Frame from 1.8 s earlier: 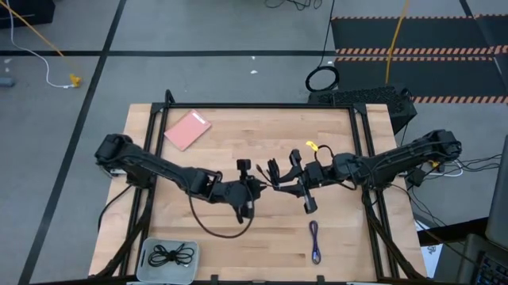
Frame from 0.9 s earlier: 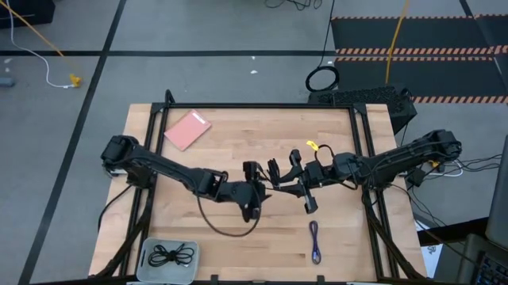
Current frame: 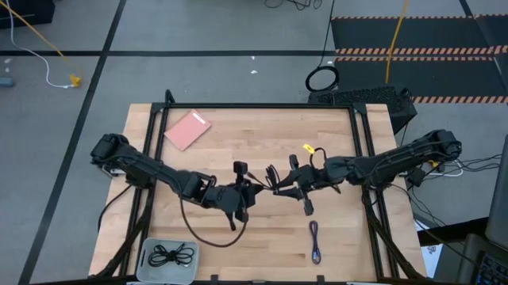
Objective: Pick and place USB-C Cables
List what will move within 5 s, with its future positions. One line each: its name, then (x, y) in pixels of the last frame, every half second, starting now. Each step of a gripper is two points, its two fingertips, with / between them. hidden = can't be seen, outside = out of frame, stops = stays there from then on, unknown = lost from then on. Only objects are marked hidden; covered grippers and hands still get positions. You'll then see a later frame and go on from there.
black coiled cable: (268, 179) (271, 186) (272, 188) (273, 190) (274, 192) (275, 192) (275, 192) (275, 193) (274, 194) (274, 197) (263, 198)
robot's left gripper: (264, 185)/(264, 187) (266, 185)/(266, 187) (269, 185)/(269, 188) (274, 187)/(274, 190) (274, 181)/(275, 193) (278, 179)/(277, 193) (280, 184)/(277, 195) (278, 189)/(277, 193) (277, 191)/(277, 193) (276, 192)/(276, 194) (268, 191)/(267, 193)
robot's right gripper: (272, 191)/(272, 188) (274, 200)/(273, 196) (275, 202)/(274, 199) (275, 203)/(274, 200) (275, 203)/(274, 200) (275, 204)/(274, 201) (275, 203)/(274, 200) (275, 203)/(274, 200) (275, 203)/(273, 199) (279, 206)/(275, 193) (287, 201)/(283, 186)

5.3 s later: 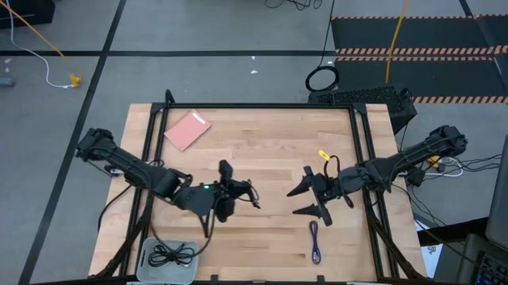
black coiled cable: (250, 194) (221, 200) (193, 205) (177, 223) (170, 246) (168, 258) (170, 260) stops
robot's left gripper: (250, 186)/(250, 189) (217, 191)/(217, 193) (188, 193)/(188, 196) (178, 211)/(177, 214) (166, 245)/(165, 248) (159, 253)/(159, 256) (166, 250)/(165, 253) (170, 251)/(170, 253) (172, 253)/(171, 255) (172, 253)/(172, 256) (168, 254)/(167, 262)
robot's right gripper: (292, 211)/(287, 195) (297, 220)/(291, 204) (298, 229)/(292, 212) (298, 228)/(292, 211) (294, 229)/(289, 212) (291, 231)/(286, 214) (291, 231)/(286, 214) (293, 235)/(287, 217) stops

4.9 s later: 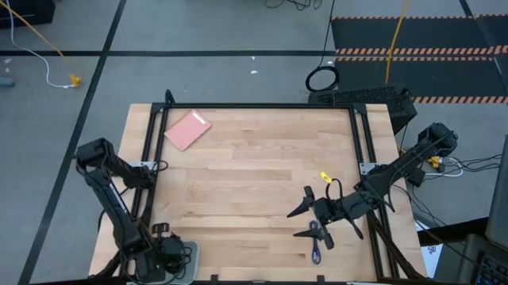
robot's left gripper: (169, 254)/(168, 261) (163, 252)/(163, 259) (171, 231)/(171, 238) (184, 234)/(184, 241) (170, 249)/(170, 250) (166, 255)/(166, 255) (168, 252)/(168, 253) (170, 249)/(170, 250) (189, 235)/(189, 235) (174, 231)/(174, 231) (201, 234)/(201, 234)

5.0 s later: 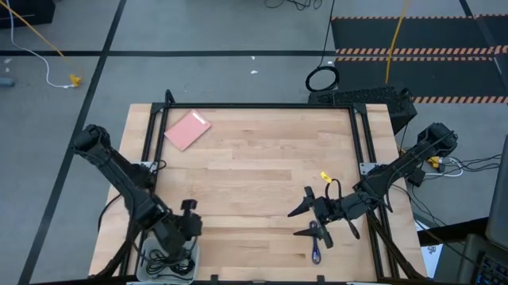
robot's left gripper: (201, 234)/(201, 234) (222, 221)/(222, 221) (234, 206)/(234, 207) (238, 199)/(238, 201) (241, 199)/(241, 200) (243, 199)/(243, 200) (244, 199)/(244, 200) (246, 200)/(246, 202) stops
robot's right gripper: (293, 234)/(288, 217) (293, 234)/(288, 217) (300, 228)/(296, 210) (315, 223)/(310, 205) (322, 214)/(320, 208) (322, 216)/(322, 216) (321, 216)/(321, 216) (321, 223)/(321, 223) (328, 232)/(328, 232) (324, 234)/(324, 234) (322, 236)/(319, 234)

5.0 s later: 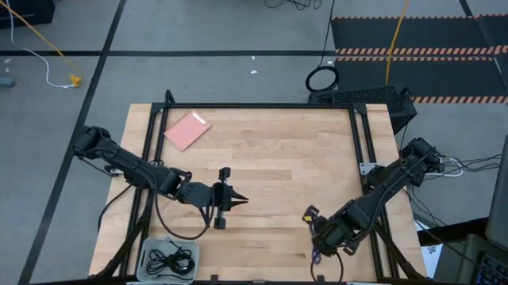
purple bundled cable: (315, 242) (315, 242) (315, 242) (315, 242) (315, 242) (315, 242) (313, 242) (309, 240) (301, 231) (289, 212) (291, 209)
robot's right gripper: (322, 236)/(319, 234) (322, 238)/(316, 233) (318, 246)/(310, 242) (316, 240)/(308, 237) (317, 237)/(310, 234) (316, 238)/(309, 236) (312, 236)/(309, 234) (310, 236)/(309, 235) (301, 229)/(300, 227) (292, 211)/(291, 209) (292, 208)/(291, 206)

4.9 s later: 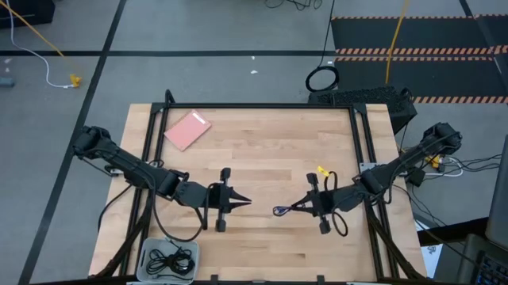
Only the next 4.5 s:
purple bundled cable: (291, 209) (291, 209) (291, 210) (291, 210) (291, 209) (292, 209) (292, 209) (292, 210) (287, 213) (265, 223)
robot's left gripper: (251, 201)/(251, 203) (250, 208)/(250, 211) (257, 205)/(256, 214) (268, 211)/(266, 223) (278, 213)/(276, 227) (277, 208)/(275, 217) (280, 211)/(278, 219) (279, 217)/(279, 218) (279, 217)/(279, 218) (264, 224)/(264, 225)
robot's right gripper: (292, 209)/(292, 207) (290, 209)/(289, 207) (290, 209)/(290, 207) (292, 209)/(291, 207) (293, 209)/(292, 207) (293, 209)/(293, 207) (294, 210)/(293, 208) (294, 210)/(293, 208) (294, 212)/(293, 206) (304, 216)/(301, 203)

